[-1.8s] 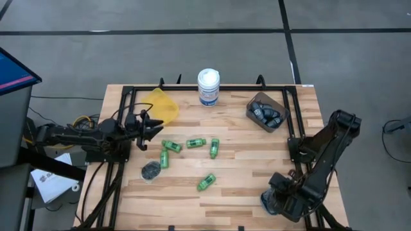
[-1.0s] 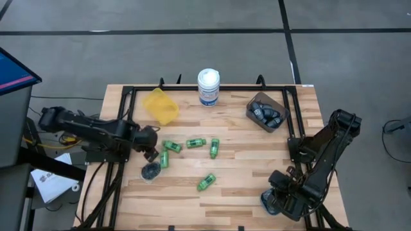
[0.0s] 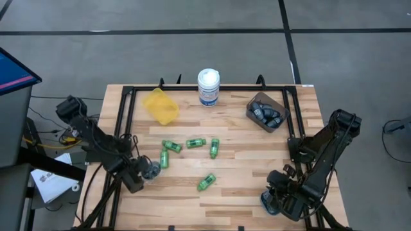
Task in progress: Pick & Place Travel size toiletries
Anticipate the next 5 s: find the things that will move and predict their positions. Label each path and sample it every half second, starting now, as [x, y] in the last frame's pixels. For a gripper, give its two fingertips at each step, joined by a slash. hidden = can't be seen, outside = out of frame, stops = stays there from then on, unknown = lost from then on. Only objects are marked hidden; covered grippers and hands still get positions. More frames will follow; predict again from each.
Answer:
black item in clear plastic wrap: [151, 171] [151, 171] [151, 171] [152, 171] [155, 168] [158, 167] [167, 169] [177, 170] [186, 172] [191, 173] [191, 172]
robot's left gripper: [136, 172]/[139, 180] [135, 173]/[138, 183] [137, 171]/[140, 183] [140, 170]/[144, 181] [144, 169]/[147, 179] [148, 172]/[148, 173] [152, 179]/[152, 179] [160, 181]/[160, 181] [179, 182]/[179, 182] [182, 181]/[182, 181] [182, 181]/[182, 181]
robot's right gripper: [267, 187]/[270, 182] [267, 188]/[269, 183] [266, 188]/[269, 183] [266, 188]/[268, 183] [266, 188]/[268, 183] [266, 188]/[268, 183] [255, 183]/[257, 177] [225, 169]/[227, 158] [207, 173]/[205, 160] [204, 171]/[202, 159] [203, 168]/[202, 163]

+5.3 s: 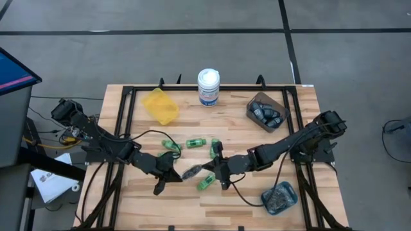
black item in clear plastic wrap: [191, 172] [222, 180] [252, 187] [271, 193] [272, 197] [274, 201] [274, 200] stops
robot's right gripper: [202, 168]/[202, 167] [223, 161]/[223, 161] [263, 178]/[263, 178] [288, 193]/[288, 193] [290, 200]/[290, 200] [288, 200]/[288, 200] [289, 200]/[289, 200] [291, 197]/[291, 197] [288, 196]/[288, 196] [288, 196]/[288, 192] [289, 197]/[289, 191]

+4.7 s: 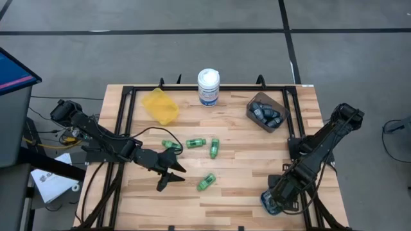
small green bottle: hidden hidden hidden hidden hidden hidden hidden hidden hidden [167, 153] [166, 134]
robot's left gripper: [186, 172]/[185, 180] [186, 172]/[185, 179] [186, 172]/[185, 180] [186, 172]/[185, 180] [186, 172]/[185, 180] [186, 172]/[185, 180] [188, 162]/[187, 173] [175, 151]/[177, 163] [167, 152]/[169, 163] [163, 154]/[164, 162] [169, 156]/[170, 162]
robot's right gripper: [288, 197]/[288, 191] [289, 196]/[290, 189] [280, 190]/[280, 189] [277, 195]/[278, 195] [278, 195]/[278, 195] [277, 195]/[277, 195] [276, 198]/[276, 198] [260, 181]/[260, 181] [239, 172]/[239, 172] [234, 164]/[234, 164] [231, 168]/[231, 168]

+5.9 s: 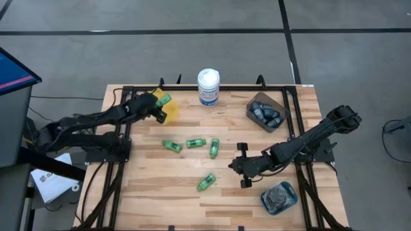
small green bottle: [162, 101] [164, 108] [164, 112] [164, 112] [164, 112] stops
small green bottle: [171, 146] [171, 146] [171, 146] [171, 146] [172, 146] [172, 147] [169, 135] [164, 116] [160, 101] [158, 104] hidden
robot's left gripper: [157, 103]/[162, 106] [158, 110]/[163, 114] [158, 106]/[166, 112] [174, 127]/[176, 137] [175, 139]/[175, 151] [175, 143]/[175, 154] [176, 145]/[176, 151] [176, 120]/[178, 126] [159, 97]/[163, 100] [157, 102]/[161, 105] [162, 102]/[170, 109]

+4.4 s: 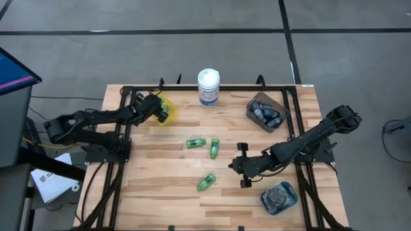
small green bottle: [196, 142] [196, 142] [196, 142] [196, 142] [196, 142] [193, 136] [178, 109] [161, 102] [158, 105] [159, 108] [160, 110]
robot's left gripper: [156, 101]/[161, 105] [158, 102]/[166, 108] [183, 118]/[186, 131] [195, 134]/[196, 146] [194, 138]/[195, 149] [195, 140]/[195, 145] [179, 108]/[183, 113] [155, 102]/[161, 105] [156, 107]/[161, 110] [159, 105]/[169, 111] [183, 116]/[188, 126]

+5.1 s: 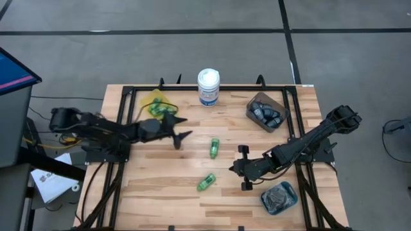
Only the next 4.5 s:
small green bottle: [215, 148] [215, 148] [214, 148] [212, 149] [211, 149] [198, 132] [168, 110] [161, 105] stops
robot's left gripper: [188, 120]/[193, 130] [212, 129]/[218, 140] [216, 139]/[223, 149] [208, 139]/[215, 149] [208, 142]/[212, 147] [200, 126]/[204, 132] [161, 101]/[167, 104] [161, 99]/[167, 101] [162, 101]/[169, 104] [179, 110]/[186, 119]

